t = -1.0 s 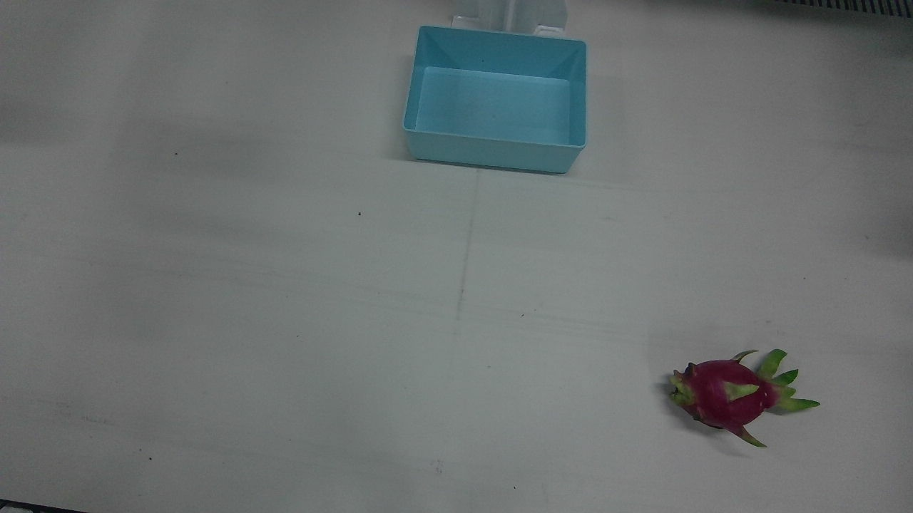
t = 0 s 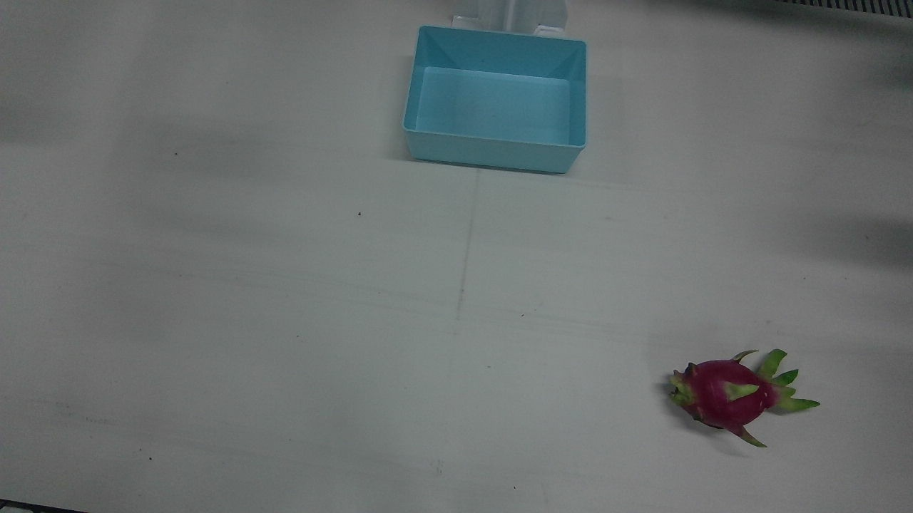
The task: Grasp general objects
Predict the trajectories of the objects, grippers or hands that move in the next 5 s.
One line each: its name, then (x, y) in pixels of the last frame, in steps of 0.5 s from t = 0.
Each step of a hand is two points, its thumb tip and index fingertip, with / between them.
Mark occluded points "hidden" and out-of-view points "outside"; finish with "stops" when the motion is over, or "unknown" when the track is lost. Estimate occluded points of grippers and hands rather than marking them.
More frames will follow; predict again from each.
white five-fingered robot hand: outside outside outside (760, 271)/(778, 442) (750, 288)/(763, 459) (720, 295)/(723, 455) (706, 300)/(706, 452) (706, 311)/(709, 462) (702, 314)/(705, 468) (700, 319)/(702, 466) (703, 326)/(703, 451)

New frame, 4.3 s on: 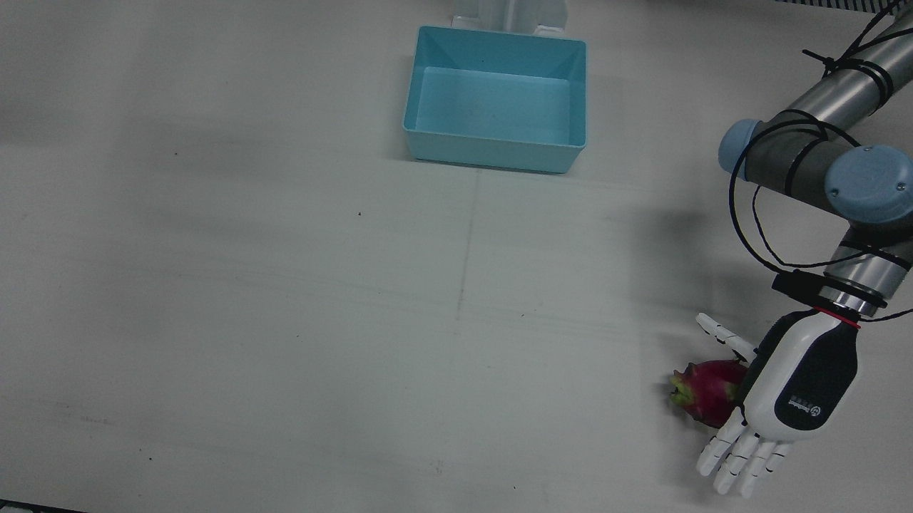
pink dragon fruit: (733, 395) (733, 395) (733, 395) (732, 393) (729, 385) (731, 380) (732, 370) (715, 319) (647, 217) (579, 114) (545, 81)
white five-fingered robot hand: (699, 316)/(702, 472) (702, 324)/(702, 456) (705, 331)/(703, 441) (706, 339)/(702, 426) (697, 348)/(700, 415) (688, 350)/(705, 411) (680, 343)/(707, 401) (668, 279)/(682, 345) (619, 170)/(610, 236) (569, 62)/(538, 126) (542, 34)/(506, 90)

